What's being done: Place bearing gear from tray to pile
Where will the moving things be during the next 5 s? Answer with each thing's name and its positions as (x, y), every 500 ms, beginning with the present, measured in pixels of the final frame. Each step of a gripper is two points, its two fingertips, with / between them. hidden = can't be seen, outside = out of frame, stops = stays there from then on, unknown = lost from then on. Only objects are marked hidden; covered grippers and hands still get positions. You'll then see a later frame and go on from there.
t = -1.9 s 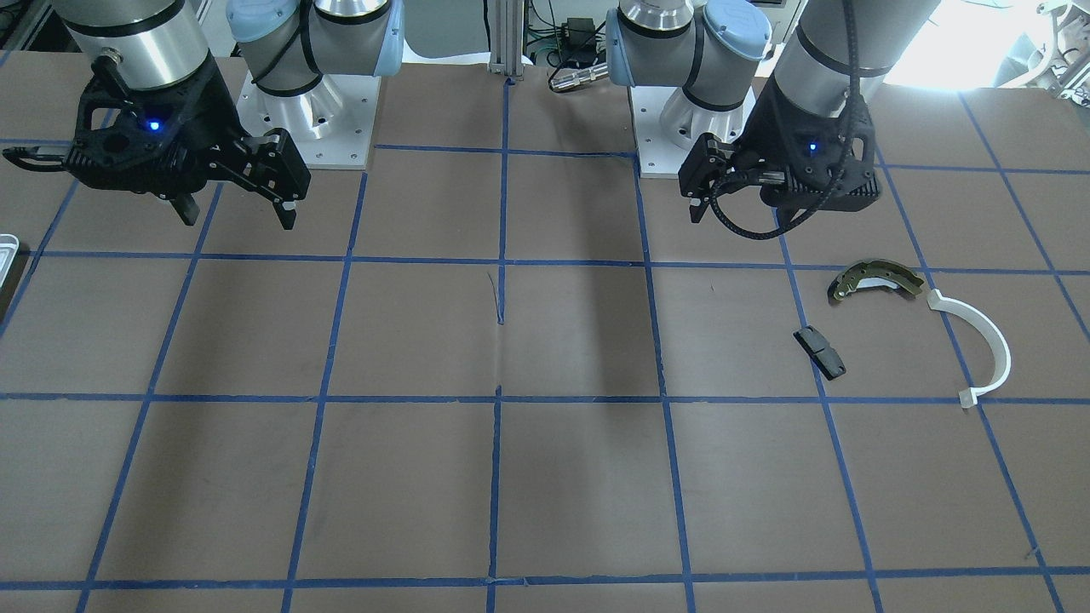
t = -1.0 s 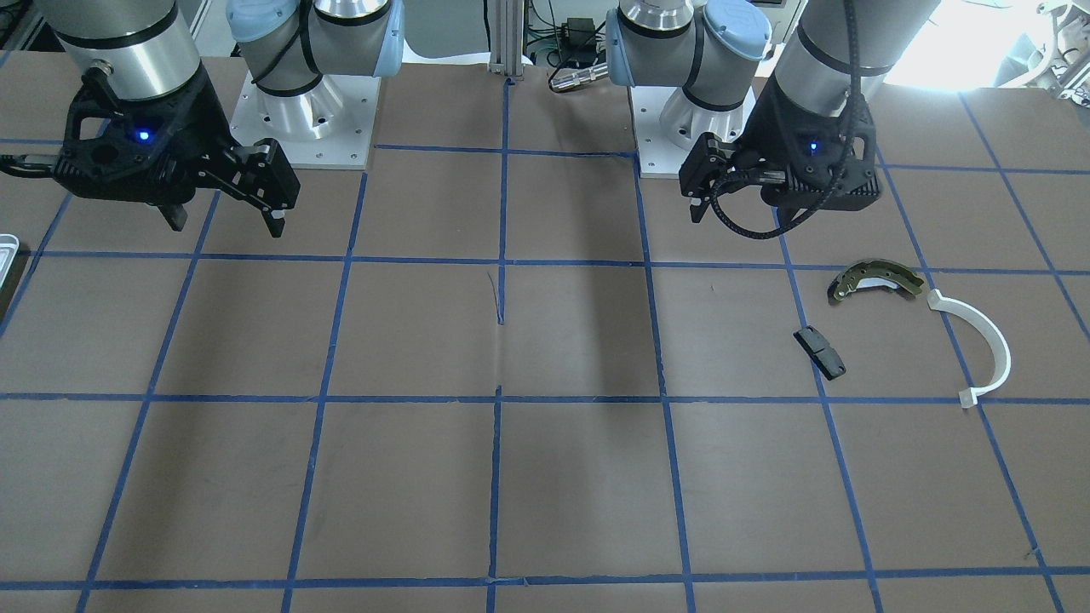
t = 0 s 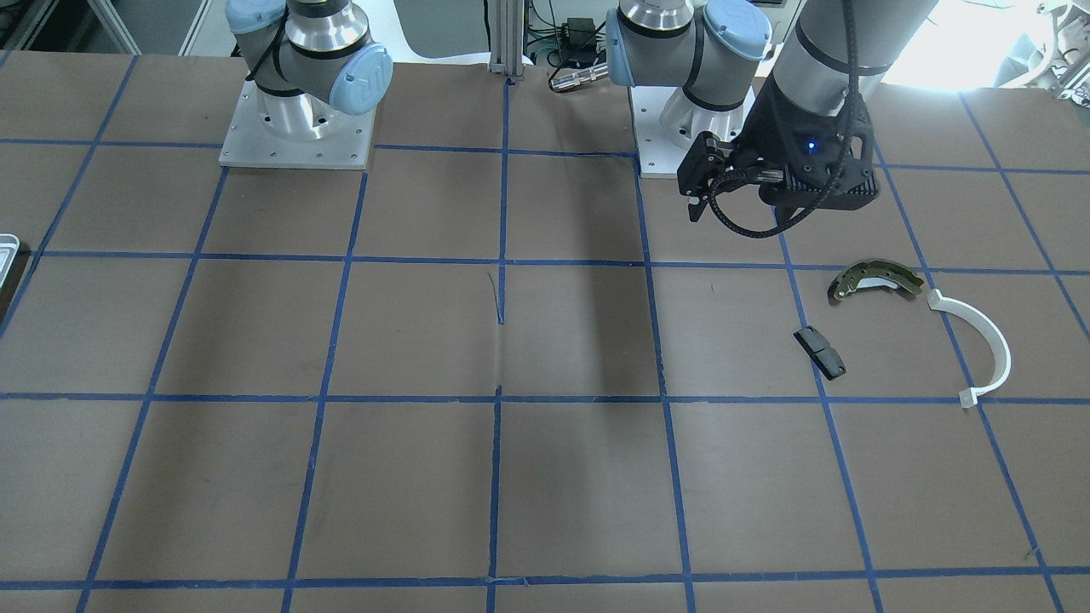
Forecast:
robot's right gripper: outside outside outside outside outside outside outside (159, 261)/(147, 259) (395, 338)/(384, 336) (498, 378)/(489, 376) (466, 366)/(413, 359)

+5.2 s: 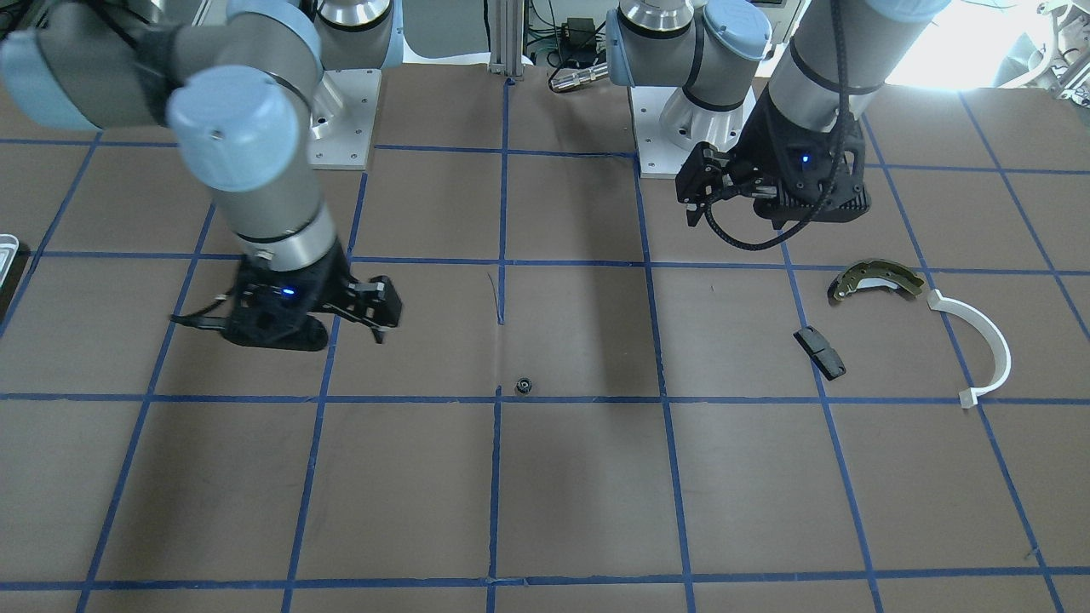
robot's left gripper: (769, 225)/(692, 223) (692, 287)/(621, 287) (576, 343)/(510, 346) (553, 364)/(492, 368) (550, 380)/(491, 384) (537, 386)/(504, 388) (537, 393)/(521, 395) (673, 391)/(656, 391) (853, 366)/(836, 364) (906, 351)/(888, 348) (944, 367)/(889, 356)
robot's right gripper: (387, 341)/(312, 334) (133, 276)/(45, 280) outside outside outside outside outside outside outside (101, 254)/(83, 265) (301, 293)/(283, 298)

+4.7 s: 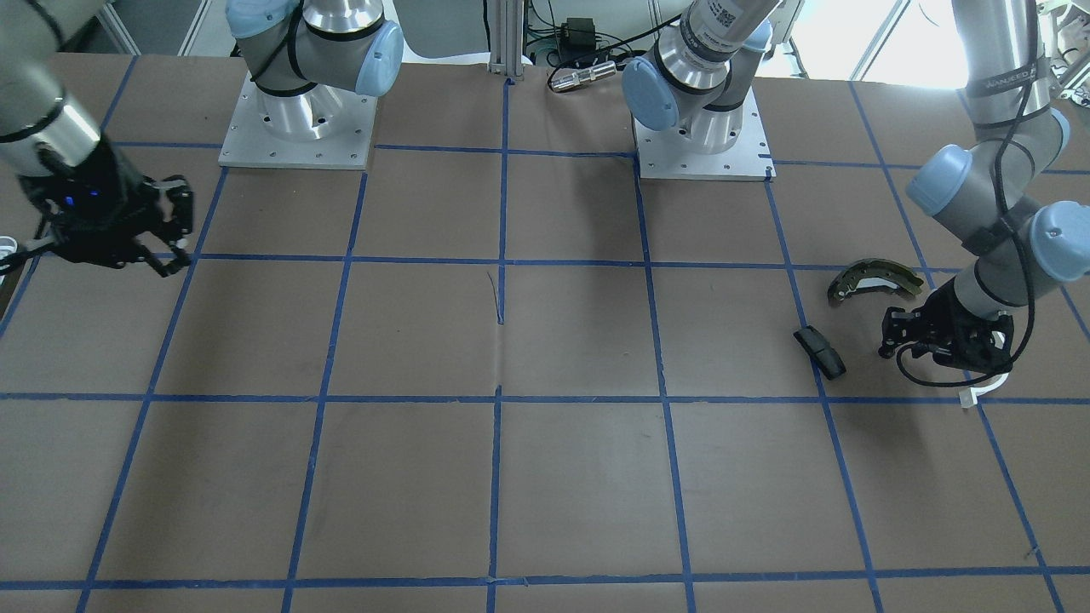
robot's left gripper: (910, 354)/(886, 349) (950, 370)/(887, 357) (927, 371)/(862, 358) (867, 370)/(803, 358) (743, 387)/(676, 383) (653, 452)/(583, 452) (559, 481)/(489, 478) (541, 492)/(481, 488) (535, 500)/(493, 498) (518, 502)/(508, 501) (599, 485)/(588, 484)
robot's right gripper: (172, 261)/(153, 271) (367, 319)/(349, 322) (502, 370)/(484, 370) (488, 366)/(430, 369) (333, 276)/(250, 277) (298, 202)/(209, 199) (253, 214)/(150, 205) (259, 271)/(159, 263) (281, 296)/(185, 289) (289, 266)/(196, 258) (290, 266)/(197, 258)

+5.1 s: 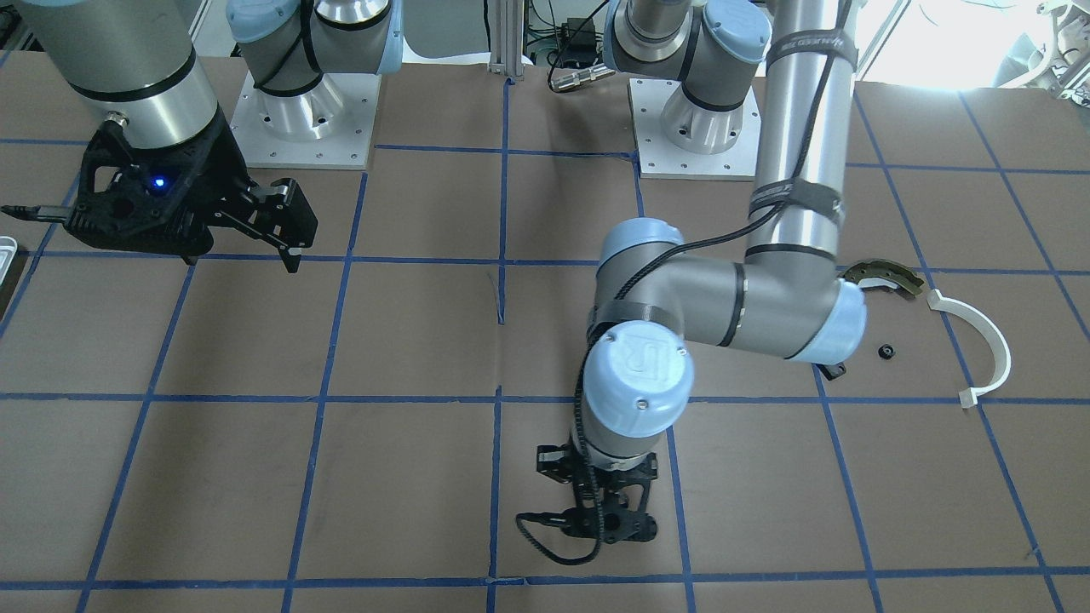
robot's left gripper: (626, 477)/(615, 476) (813, 404)/(803, 403) (873, 358)/(864, 357) (858, 341)/(849, 340) (888, 346)/(835, 338) (834, 341)/(766, 340) (737, 309)/(664, 315) (734, 280)/(659, 286) (745, 250)/(669, 256) (749, 243)/(673, 248) (757, 234)/(680, 238)

